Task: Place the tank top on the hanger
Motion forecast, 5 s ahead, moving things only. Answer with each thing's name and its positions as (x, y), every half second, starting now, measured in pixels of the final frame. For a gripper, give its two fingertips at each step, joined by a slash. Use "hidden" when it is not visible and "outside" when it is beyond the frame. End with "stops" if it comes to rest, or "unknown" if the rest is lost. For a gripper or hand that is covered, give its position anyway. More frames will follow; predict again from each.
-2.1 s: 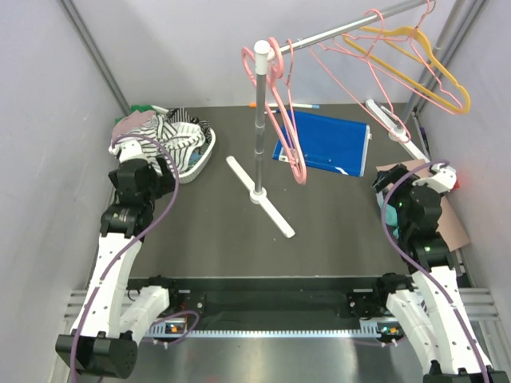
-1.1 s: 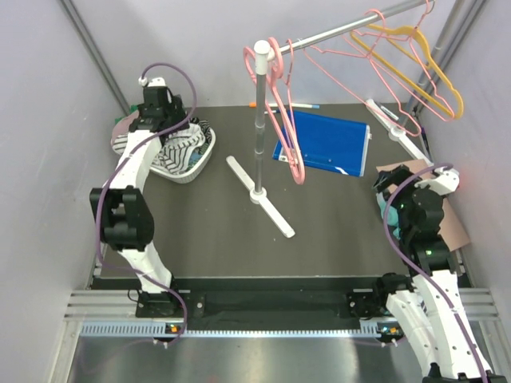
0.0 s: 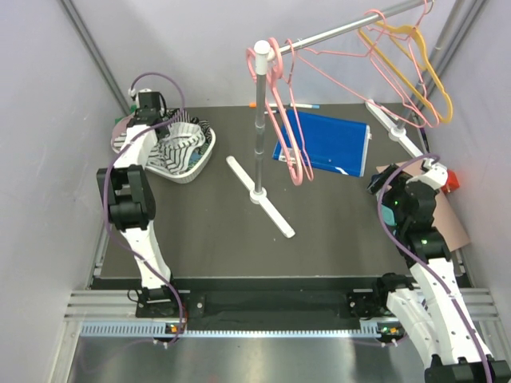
black-and-white striped tank top: (165, 144) (162, 136) (163, 128) (185, 143) (207, 213) (201, 225) (196, 227) stops
robot's left gripper: (154, 136)/(154, 136) (138, 103)/(138, 103) (128, 69)/(128, 69) (163, 96)/(163, 96) (184, 173)/(184, 173) (163, 193)/(165, 192) (150, 205)/(175, 190) (167, 215)/(193, 203) (171, 217)/(195, 204) (175, 215)/(193, 205) (193, 210)/(193, 210)
robot's right gripper: (374, 176)/(400, 190) (372, 177)/(398, 190) (367, 186)/(393, 197) (359, 197)/(383, 203) (348, 210)/(370, 215) (324, 217)/(344, 215) (286, 251)/(306, 239) (240, 244)/(262, 228) (233, 223)/(254, 211) (236, 221)/(256, 210) (247, 217)/(248, 217)

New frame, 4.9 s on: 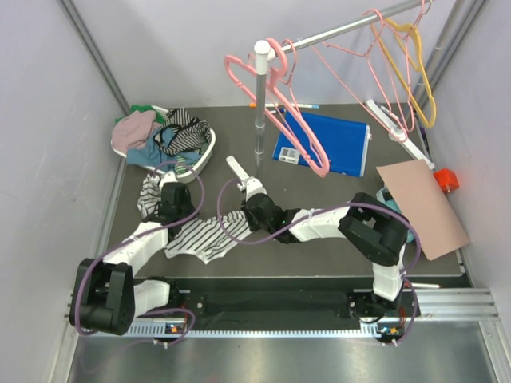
black-and-white striped tank top: (196, 227) (203, 227) (208, 228) (212, 227) (232, 213) stops
robot's left gripper: (192, 210)/(192, 210) (178, 214)/(198, 204) (165, 224)/(186, 211) (183, 217)/(185, 215) (209, 179)/(210, 179) (201, 185)/(222, 176) (177, 190)/(200, 180) (173, 199)/(199, 191) (162, 201)/(190, 194) (166, 202)/(193, 196) (167, 202)/(194, 196)
robot's right gripper: (246, 217)/(248, 216) (260, 224)/(260, 224) (269, 231)/(270, 230) (273, 230)/(274, 230) (279, 230)/(279, 230) (264, 247)/(283, 239) (268, 262)/(286, 241) (293, 219)/(310, 189) (308, 83)/(343, 69) (298, 95)/(323, 84) (297, 109)/(313, 101)

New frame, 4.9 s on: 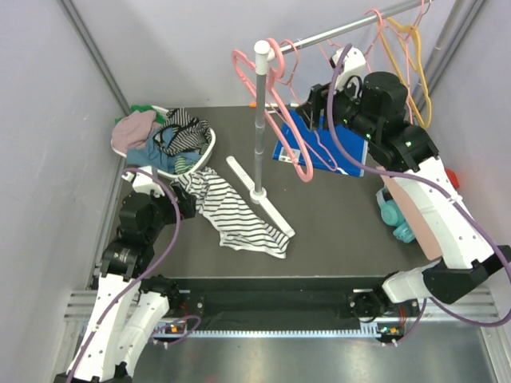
thin pink wire hanger: (297, 108) (305, 108) (315, 105) (339, 140) (354, 210) (349, 235) (341, 232) (332, 215) (329, 207) (317, 206) (300, 209)
robot's left gripper: (166, 202)/(194, 196) (168, 202)/(196, 197) (169, 202)/(196, 197) (172, 203)/(198, 198) (170, 204)/(197, 198) (172, 210)/(195, 199) (192, 221)/(216, 215) (209, 231)/(227, 229) (217, 235)/(229, 234) (222, 240)/(232, 239) (227, 241)/(227, 241)
robot's right gripper: (297, 109)/(315, 100) (301, 107)/(302, 107) (310, 101)/(310, 100) (345, 145)/(345, 145) (363, 211)/(363, 211) (364, 245)/(364, 245) (352, 238)/(352, 238) (344, 218)/(344, 217) (341, 212)/(341, 212) (337, 206)/(337, 205) (312, 205)/(312, 205)

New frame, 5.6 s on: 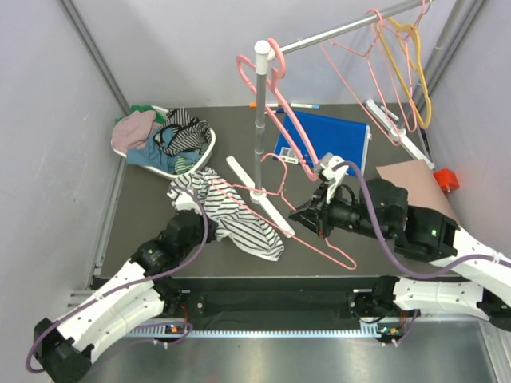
black-and-white striped tank top: (228, 213) (227, 212) (226, 211) (225, 210) (227, 210) (230, 212) (229, 213) (226, 213) (224, 212) (219, 217) (216, 221)
thin pink wire hanger: (282, 212) (293, 229) (283, 249) (272, 242) (266, 237) (262, 234) (258, 233) (248, 232) (238, 230) (227, 229) (218, 227)
robot's left gripper: (216, 223)/(216, 223) (206, 208)/(206, 208) (204, 196)/(204, 196) (204, 199)/(204, 199) (216, 194)/(216, 194) (223, 194)/(227, 194) (203, 188)/(224, 194) (218, 195)/(236, 206) (228, 201)/(242, 215) (230, 205)/(232, 206) (226, 201)/(227, 202)
robot's right gripper: (289, 214)/(290, 213) (303, 230)/(303, 230) (288, 254)/(288, 254) (277, 243)/(278, 243) (269, 239)/(269, 238) (269, 235)/(269, 234) (265, 235)/(266, 234) (249, 233)/(249, 233) (233, 230)/(233, 230) (230, 229)/(231, 228) (248, 235)/(265, 220)

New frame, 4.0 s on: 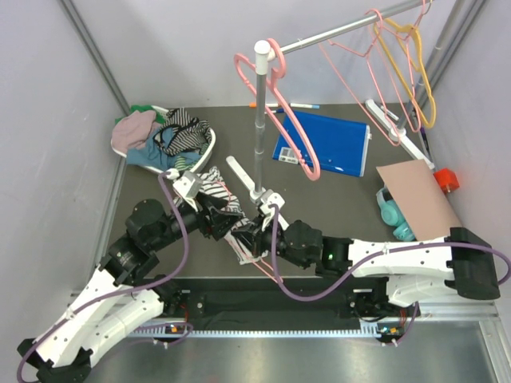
black-and-white striped tank top: (224, 212) (219, 217) (216, 221) (216, 221) (215, 221) (215, 219) (215, 220) (216, 222) (216, 221) (218, 220) (221, 220)
thin pink wire hanger: (237, 230) (226, 228) (218, 227) (221, 223) (220, 221) (219, 220) (219, 220) (220, 221) (220, 222) (221, 224) (221, 227)
robot's left gripper: (229, 202)/(242, 214) (231, 205)/(232, 206) (226, 201)/(227, 202) (222, 199)/(224, 200) (219, 197)/(220, 198) (217, 197)/(218, 197) (217, 197)/(218, 198) (218, 198)/(220, 198) (219, 198)/(220, 199) (218, 198)/(219, 198) (221, 204)/(222, 205)
robot's right gripper: (232, 230)/(233, 230) (229, 229)/(231, 228) (251, 235)/(268, 220) (231, 288)/(246, 273) (218, 278)/(236, 268) (233, 259)/(233, 259) (274, 246)/(283, 244) (242, 274)/(260, 261) (222, 280)/(237, 265) (229, 268)/(232, 265) (265, 242)/(265, 242)

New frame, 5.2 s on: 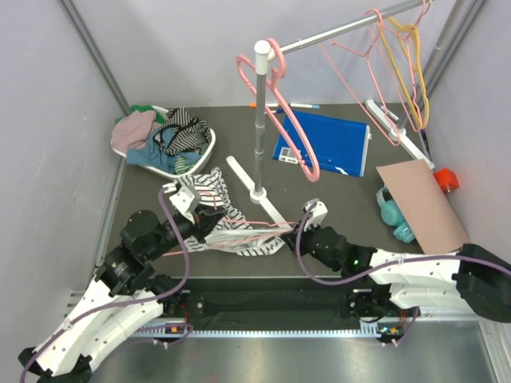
black-and-white striped tank top: (225, 219) (235, 218) (238, 217) (236, 218) (238, 217) (239, 217) (237, 218) (230, 218) (229, 220) (232, 222) (234, 224)
robot's left gripper: (225, 209)/(226, 210) (226, 209)/(227, 210) (224, 206)/(225, 207) (224, 205)/(225, 206) (222, 207)/(224, 208) (219, 208)/(220, 209) (219, 207)/(220, 208) (221, 209)/(222, 210) (224, 211)/(225, 213) (230, 220)/(231, 222) (232, 223)/(233, 225)
robot's right gripper: (282, 234)/(282, 234) (302, 225)/(302, 225) (305, 225)/(305, 225) (288, 230)/(288, 230) (283, 212)/(284, 212) (288, 211)/(289, 211) (281, 215)/(281, 215) (259, 220)/(259, 220) (247, 246)/(259, 231) (274, 248)/(286, 227) (274, 263)/(283, 243)

